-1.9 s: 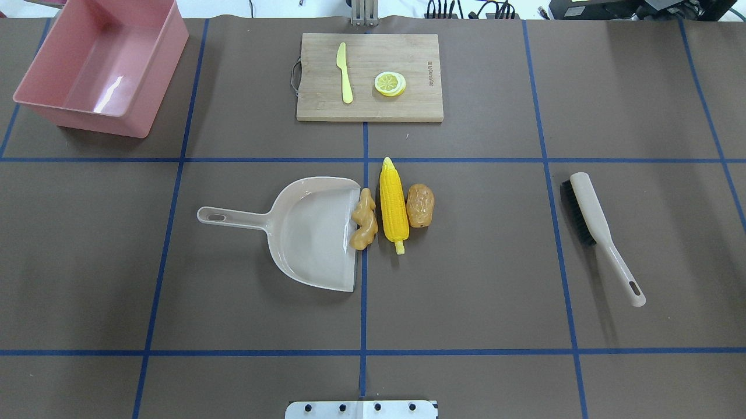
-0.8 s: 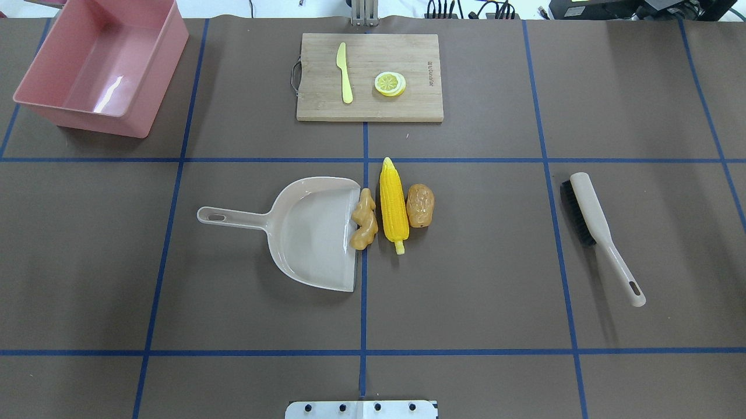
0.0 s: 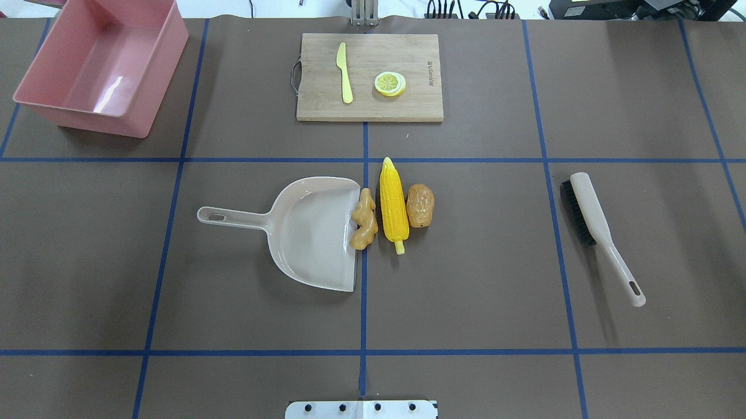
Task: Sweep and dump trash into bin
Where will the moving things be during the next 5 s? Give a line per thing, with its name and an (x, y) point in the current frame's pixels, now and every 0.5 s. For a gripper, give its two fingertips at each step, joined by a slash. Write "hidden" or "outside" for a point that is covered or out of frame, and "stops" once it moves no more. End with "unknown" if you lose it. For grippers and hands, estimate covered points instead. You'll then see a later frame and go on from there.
white brush with black bristles: (598, 232) (598, 232) (598, 232) (598, 232) (598, 232) (598, 232) (598, 232) (595, 221) (589, 203) (552, 189) (512, 195)
robot's left gripper: outside outside outside outside outside/(21, 167) (83, 144)/(112, 177) (146, 166)/(170, 204) (160, 160)/(164, 207) (185, 163)/(187, 208) (203, 179)/(203, 224) (206, 190)/(207, 235)
robot's right gripper: outside outside (667, 164)/(712, 163) (605, 211)/(647, 207) (577, 248)/(619, 244) (591, 274)/(634, 269) (599, 282)/(630, 279) (608, 280)/(620, 278) (607, 259)/(619, 259) (562, 234)/(575, 232) (517, 245)/(530, 241)

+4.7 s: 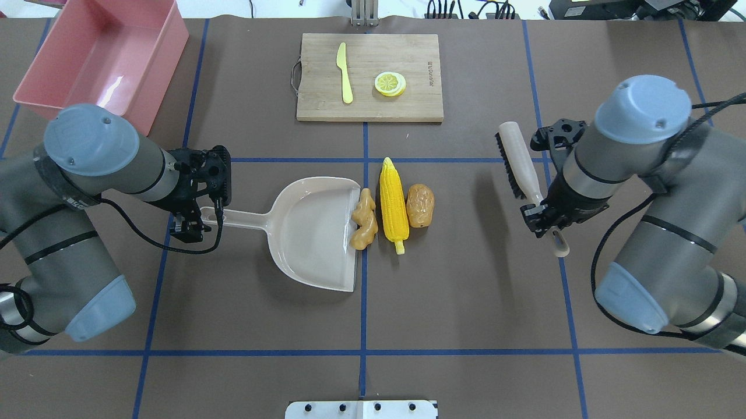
white brush with black bristles: (529, 183) (499, 204) (475, 216) (445, 218) (414, 218) (394, 223) (376, 224) (361, 222) (352, 223) (374, 243) (398, 263)
yellow corn cob: (394, 206) (394, 206) (394, 206) (380, 208) (363, 210) (350, 210) (335, 211) (327, 212) stops
ginger root: (364, 220) (364, 220) (364, 220) (351, 222) (334, 224) (319, 224) (307, 225) (300, 225) stops
brown potato: (420, 206) (420, 206) (420, 206) (406, 211) (389, 218) (371, 231) (357, 241) (351, 251) (343, 250) (349, 252) (356, 254)
robot's left gripper: (204, 182)/(205, 227) (207, 195)/(209, 239) (211, 201)/(213, 245) (214, 202)/(215, 246) (216, 201)/(217, 245) (213, 203)/(214, 247) (211, 204)/(212, 248) (211, 203)/(212, 248) (207, 203)/(208, 248) stops
robot's right gripper: (540, 234)/(553, 232) (507, 253)/(521, 249) (487, 264)/(500, 260) (455, 263)/(467, 259) (424, 264)/(436, 260) (403, 271)/(415, 267) (384, 271)/(396, 268) (366, 271)/(379, 268) (353, 272)/(367, 271) (380, 270)/(393, 270) (410, 293)/(424, 293)

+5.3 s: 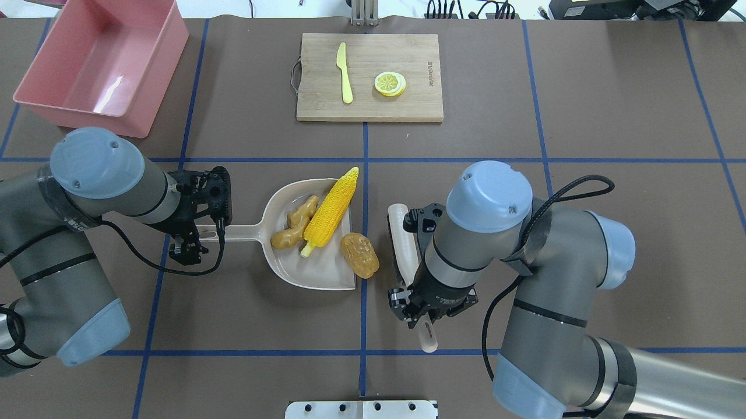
white brush with black bristles: (410, 274) (399, 303) (379, 283) (370, 274) (347, 266) (341, 259) (354, 250) (392, 232) (444, 206) (498, 185) (551, 164)
yellow corn cob: (330, 211) (330, 211) (330, 211) (330, 211) (321, 208) (315, 207) stops
brown potato: (360, 255) (359, 255) (347, 253) (341, 255) (315, 261) (308, 260) stops
robot's left gripper: (201, 204)/(202, 249) (199, 205)/(200, 250) (199, 206)/(200, 250) (199, 206)/(200, 250) (198, 207)/(199, 251) (198, 206)/(199, 250) (199, 206)/(200, 250) (199, 210)/(204, 253) (202, 217)/(208, 260) (211, 234)/(214, 257) (215, 244)/(215, 245)
robot's right gripper: (411, 324)/(425, 323) (403, 360)/(418, 358) (381, 333)/(395, 331) (371, 325)/(385, 323) (345, 317)/(359, 316) (329, 311)/(343, 310) (349, 306)/(363, 305) (388, 288)/(403, 289) (438, 260)/(452, 262) (497, 230)/(511, 231) (557, 214)/(571, 213)

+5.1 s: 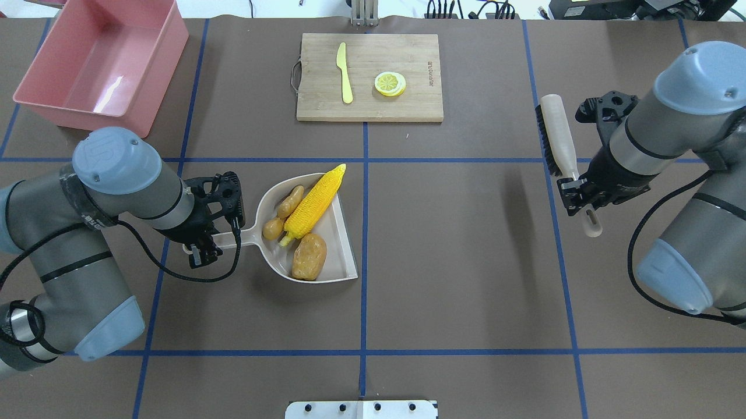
white dustpan: (287, 230) (288, 227) (286, 211) (244, 165) (162, 104) (80, 66) (43, 51) (34, 50) (30, 51) (25, 49) (25, 45)
white brush with black bristles: (565, 158) (620, 177) (673, 200) (704, 215) (706, 221) (707, 227) (707, 230) (705, 231) stops
yellow corn cob: (314, 205) (315, 201) (311, 184) (273, 138) (192, 76) (106, 40) (64, 26) (61, 31) (104, 49) (126, 58) (134, 63)
ginger root: (284, 213) (286, 209) (282, 193) (243, 151) (163, 94) (78, 60) (34, 47) (28, 45) (69, 48) (107, 43) (123, 41)
brown potato: (309, 257) (312, 253) (313, 235) (281, 186) (211, 116) (130, 74) (90, 61) (83, 65) (101, 74) (124, 79) (135, 81)
robot's left gripper: (215, 244)/(215, 245) (219, 242)/(219, 243) (216, 230)/(216, 231) (177, 193)/(177, 194) (85, 137)/(86, 138) outside outside outside outside outside outside
robot's right gripper: (571, 213)/(585, 212) (627, 230)/(642, 228) (683, 252)/(697, 251) (715, 266)/(728, 265) (717, 270)/(729, 270) (720, 275)/(732, 275) (721, 278)/(733, 277) (720, 278)/(733, 277) (715, 276)/(736, 276) (714, 261)/outside (742, 220)/outside

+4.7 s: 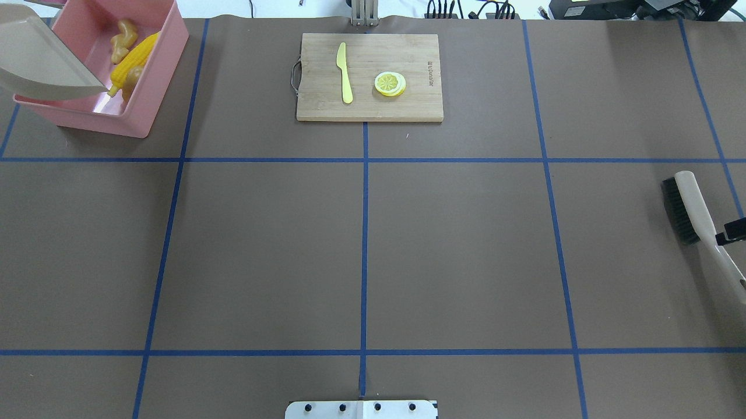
white dustpan: (23, 49) (25, 42) (144, 95) (247, 200) (264, 217) (276, 230) (283, 237) stops
robot's left gripper: outside outside (59, 91)/(59, 93) (170, 172)/(170, 174) (209, 201)/(209, 202) (215, 203)/(212, 213) (214, 179)/(200, 222) (110, 117)/(110, 158) outside outside outside
robot's right gripper: (720, 243)/outside outside outside outside outside outside outside outside outside outside outside

